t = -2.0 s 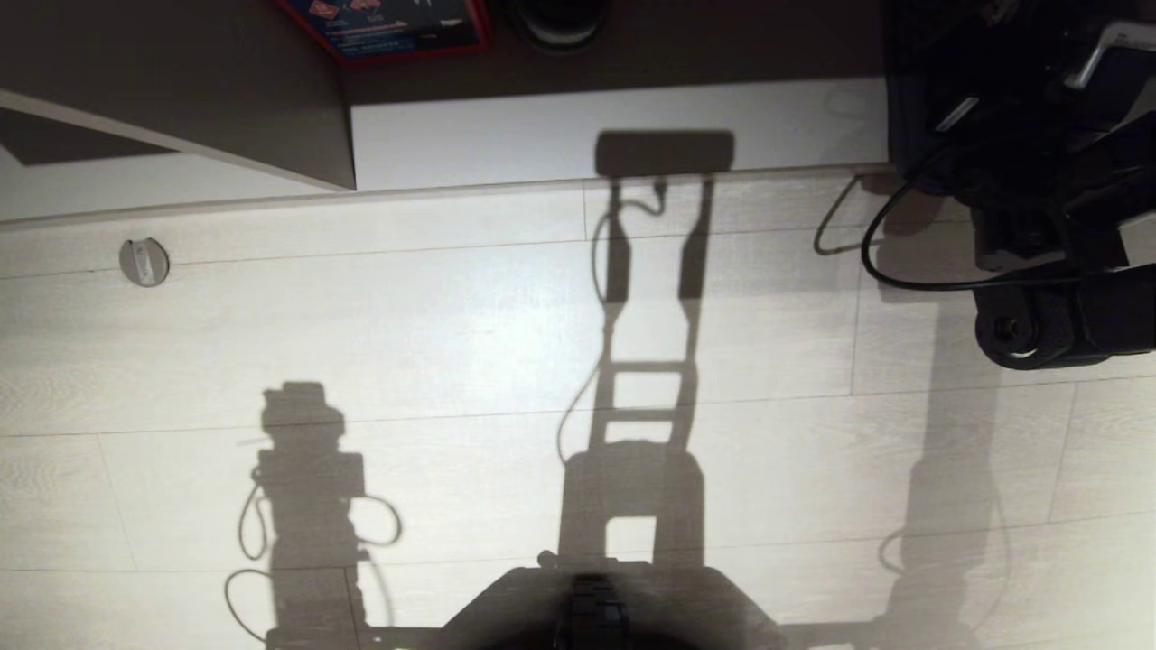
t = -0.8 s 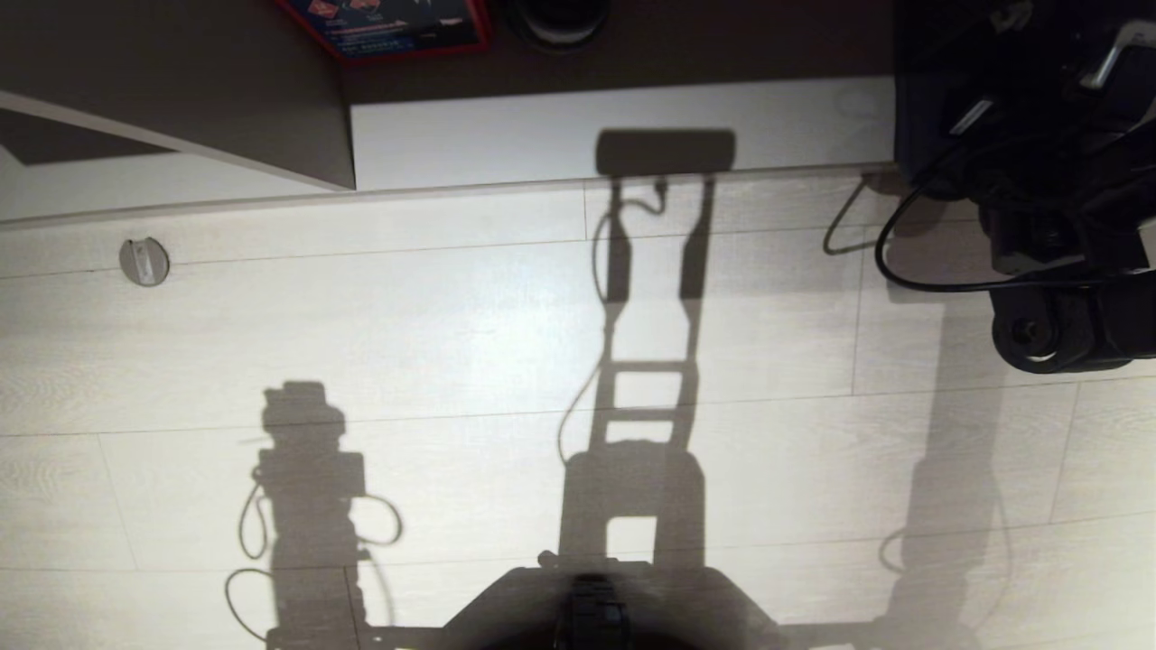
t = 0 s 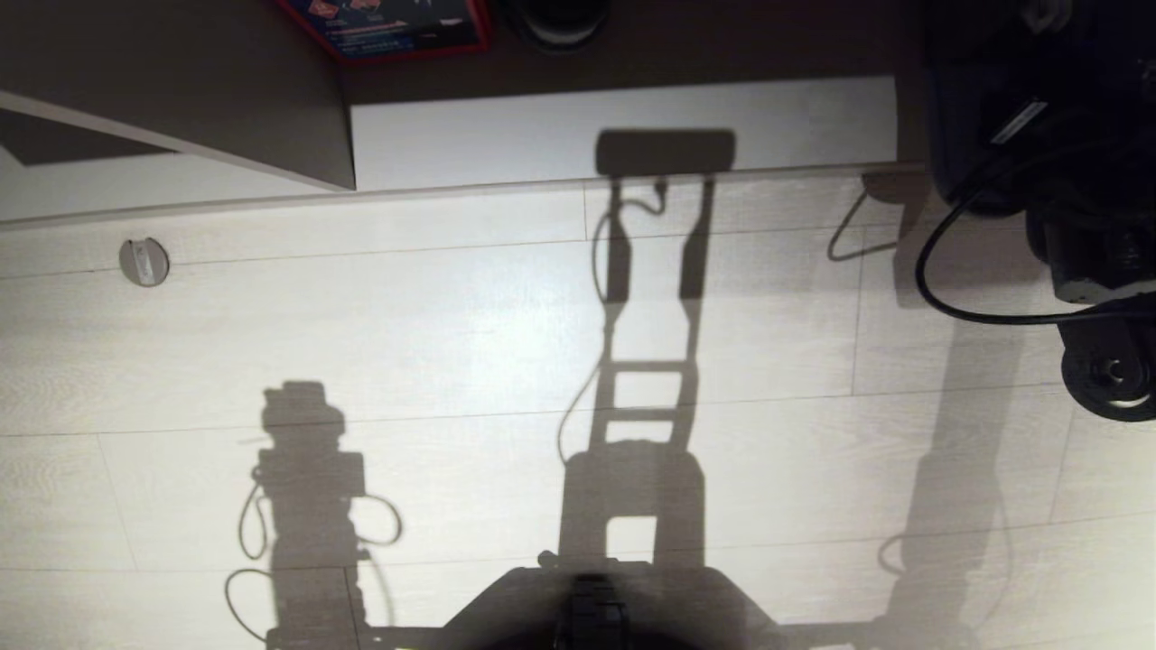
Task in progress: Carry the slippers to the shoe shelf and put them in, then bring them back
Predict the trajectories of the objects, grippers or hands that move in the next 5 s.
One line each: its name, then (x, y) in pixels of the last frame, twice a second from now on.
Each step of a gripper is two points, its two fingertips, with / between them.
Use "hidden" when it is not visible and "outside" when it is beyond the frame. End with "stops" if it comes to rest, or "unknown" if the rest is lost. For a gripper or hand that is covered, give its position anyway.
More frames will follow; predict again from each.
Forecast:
gray slipper: (990, 70) (976, 120) (1053, 142) (1088, 199) (1116, 262) (1126, 355) (1132, 451) (1138, 545) (1113, 583) (1056, 604) (1022, 621)
gray slipper: (1120, 61) (1114, 106) hidden hidden hidden hidden hidden hidden hidden hidden (1145, 597)
robot's right gripper: (1054, 51)/(1059, 51) (1033, 121)/(1038, 122) (1125, 119)/(1130, 120) outside outside outside outside outside outside outside outside

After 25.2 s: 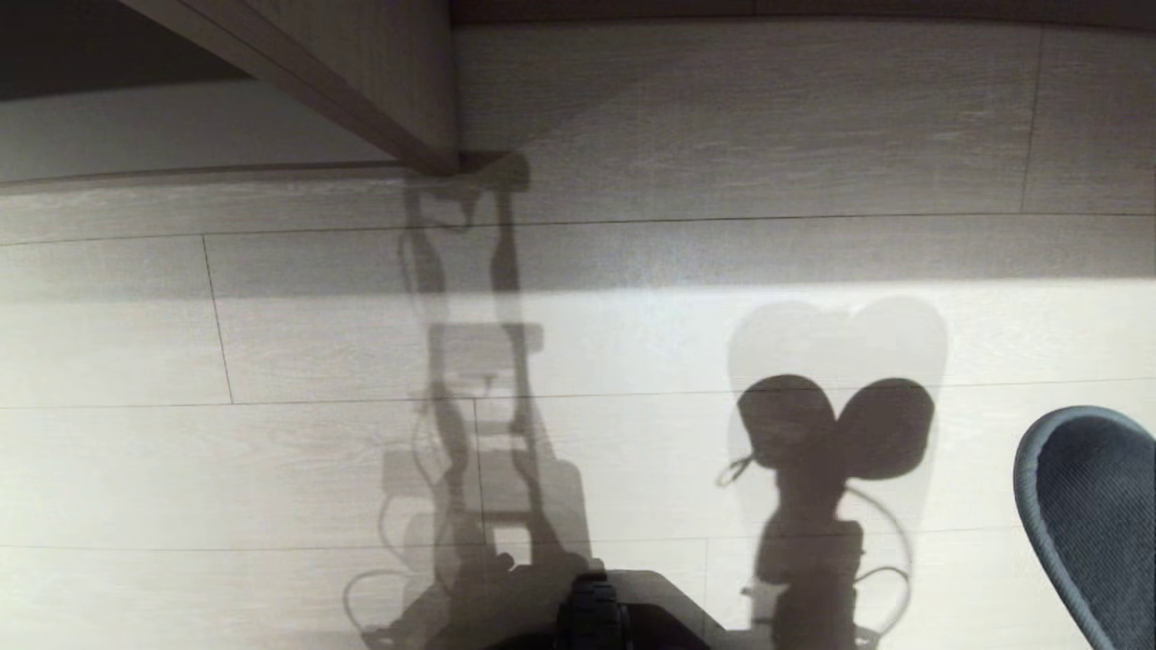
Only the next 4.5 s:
gray slipper: (1114, 551) (1093, 380) (1017, 290) (977, 194) (943, 116) (920, 95) (896, 74) (882, 63) stops
gray slipper: hidden hidden (1133, 266) (1110, 199) (1080, 118) (1052, 99) (1023, 79) (1004, 68) (995, 67) (987, 65)
robot's right gripper: outside outside (1085, 272)/(1090, 272) (1041, 189)/(1045, 189) (1012, 105)/(1017, 105) (999, 48)/(1003, 48) (956, 54)/(960, 54) (938, 65)/(942, 65) (935, 66)/(939, 66) (909, 65)/(967, 67)

